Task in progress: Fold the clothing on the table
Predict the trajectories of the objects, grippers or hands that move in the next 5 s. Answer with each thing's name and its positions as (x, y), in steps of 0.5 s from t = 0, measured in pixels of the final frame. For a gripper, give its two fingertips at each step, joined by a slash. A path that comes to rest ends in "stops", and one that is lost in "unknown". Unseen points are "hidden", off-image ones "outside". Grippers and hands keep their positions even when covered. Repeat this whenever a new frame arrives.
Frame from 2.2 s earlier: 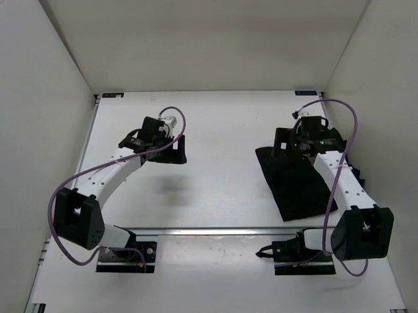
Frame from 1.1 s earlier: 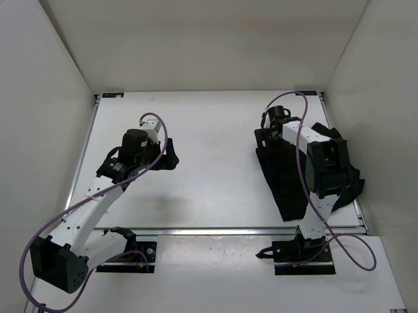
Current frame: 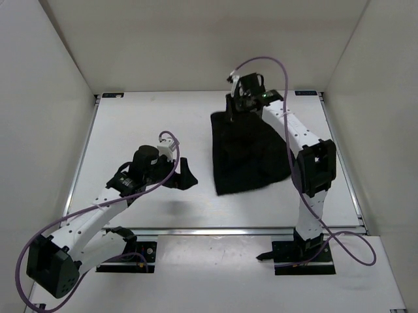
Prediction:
black pleated skirt: (250, 153) (236, 136) (244, 145) (249, 152) (245, 148) (212, 104) (190, 106) (186, 153) (224, 161) (224, 159) (225, 173)
robot's left gripper: (180, 176)/(197, 180) (173, 162)/(190, 163) (185, 148)/(200, 150) (197, 155)/(209, 158) (206, 167)/(206, 167) (173, 68)/(173, 68) (186, 113)/(186, 113) (169, 91)/(169, 91) (171, 104)/(191, 104) (187, 121)/(190, 121) (188, 155)/(188, 155)
robot's right gripper: (226, 119)/(226, 119) (233, 95)/(233, 95) (239, 118)/(239, 118) (237, 115)/(237, 115) (236, 111)/(236, 111) (248, 56)/(248, 56) (261, 113)/(261, 113) (250, 103)/(250, 103) (246, 99)/(259, 100) (256, 121)/(256, 121) (248, 153)/(248, 153)

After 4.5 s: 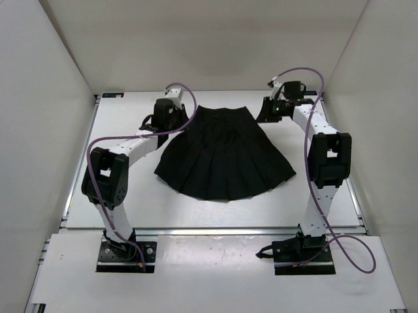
black pleated skirt: (224, 159) (225, 173) (225, 188) (225, 193) (225, 193) (224, 180) (221, 150) (194, 123) (153, 115) (176, 128) (185, 122)
robot's left gripper: (187, 121)/(190, 121) (188, 155)/(188, 155) (187, 187)/(187, 187) (177, 146)/(191, 144) (187, 144)/(200, 143) (194, 143)/(194, 143) (187, 118)/(187, 118) (167, 68)/(168, 68) (147, 67)/(148, 67) (177, 77)/(178, 77) (176, 74)/(177, 74)
robot's right gripper: (256, 121)/(256, 121) (248, 153)/(248, 153) (252, 179)/(252, 179) (250, 135)/(263, 133) (250, 141)/(258, 139) (249, 142)/(249, 142) (260, 106)/(260, 106) (280, 70)/(280, 70) (294, 68)/(294, 68) (222, 147)/(234, 140) (238, 133)/(254, 127)

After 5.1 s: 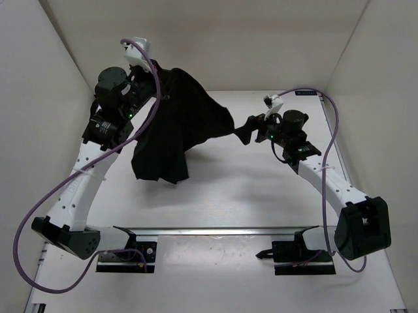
black pleated skirt: (176, 124) (176, 127) (177, 128) (178, 129) (180, 123) (215, 100) (217, 104) (214, 112) (214, 137) (214, 153) (215, 157)
robot's left gripper: (176, 73)/(177, 73) (172, 74)/(172, 75) (173, 78)/(174, 79) (174, 79)/(175, 80) (170, 78)/(171, 78) (156, 75)/(157, 75) (155, 77)/(155, 77) (151, 79)/(152, 79) (154, 90)/(155, 90) (170, 123)/(170, 123) (160, 108)/(177, 103)
robot's right gripper: (234, 130)/(250, 122) (217, 138)/(229, 130) (233, 135)/(246, 128) (221, 146)/(231, 139) (221, 126)/(221, 126) (259, 56)/(259, 56) (276, 67)/(276, 67) (282, 64)/(282, 64) (277, 78)/(277, 78) (247, 128)/(247, 128) (256, 94)/(268, 94)

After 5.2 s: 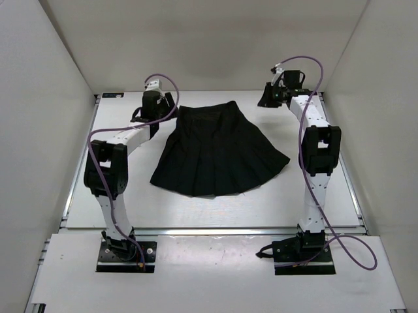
black pleated skirt: (216, 155) (216, 155) (216, 156) (214, 163) (211, 170) (210, 169) (209, 169) (207, 169) (201, 179) (217, 190) (217, 190)
robot's left gripper: (166, 111)/(178, 108) (178, 147)/(178, 147) (181, 170)/(181, 170) (175, 186)/(175, 186) (165, 168)/(177, 166) (177, 140)/(185, 139) (181, 132)/(190, 129) (172, 130)/(181, 127) (174, 137)/(183, 134) (179, 149)/(191, 146) (168, 131)/(184, 128)
robot's right gripper: (258, 104)/(258, 104) (252, 150)/(252, 150) (252, 165)/(252, 165) (248, 185)/(248, 185) (242, 159)/(249, 158) (232, 128)/(237, 127) (233, 124)/(237, 123) (236, 128)/(237, 128) (246, 147)/(248, 147) (255, 135)/(261, 135) (252, 142)/(260, 142)

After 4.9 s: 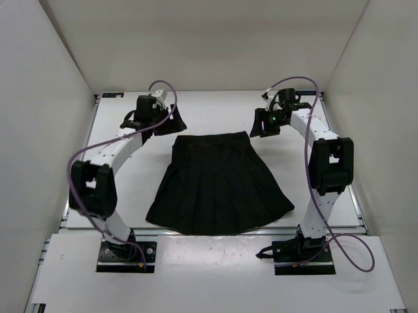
black pleated skirt: (217, 190) (217, 190) (217, 190) (217, 190) (217, 190) (217, 190) (218, 186) (220, 174) (223, 169) (226, 184) (228, 175)
robot's left gripper: (171, 129)/(187, 126) (165, 151)/(181, 149) (166, 152)/(181, 150) (168, 148)/(183, 145) (170, 149)/(183, 147) (173, 150)/(185, 148) (176, 145)/(187, 143) (181, 144)/(181, 144) (188, 115)/(188, 115) (189, 144)/(190, 144) (187, 137)/(188, 137)
robot's right gripper: (252, 135)/(259, 135) (246, 141)/(256, 140) (246, 143)/(256, 142) (243, 140)/(253, 139) (243, 140)/(252, 139) (242, 141)/(250, 140) (241, 140)/(247, 140) (243, 138)/(243, 138) (258, 107)/(258, 107) (256, 135)/(256, 135) (255, 132)/(255, 132)

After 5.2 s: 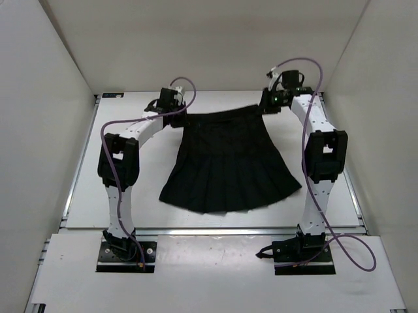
black pleated skirt: (229, 165) (222, 98) (220, 128) (218, 159) (217, 180) (217, 180) (217, 180) (222, 177) (228, 173) (234, 161) (238, 153)
robot's left gripper: (189, 123)/(189, 123) (185, 93)/(186, 93) (166, 155)/(167, 155) (172, 169)/(173, 169) (166, 154)/(185, 153) (188, 157)/(188, 157) (183, 178)/(183, 178) (184, 183)/(184, 183) (199, 175)/(199, 175) (224, 161)/(224, 161) (230, 160)/(230, 160)
robot's right gripper: (257, 112)/(257, 112) (265, 97)/(265, 97) (250, 153)/(250, 153) (246, 160)/(246, 160) (251, 152)/(260, 152) (256, 175)/(274, 173) (265, 186)/(284, 187) (269, 186)/(279, 187) (275, 180)/(275, 180) (264, 136)/(264, 136) (223, 118)/(223, 118)

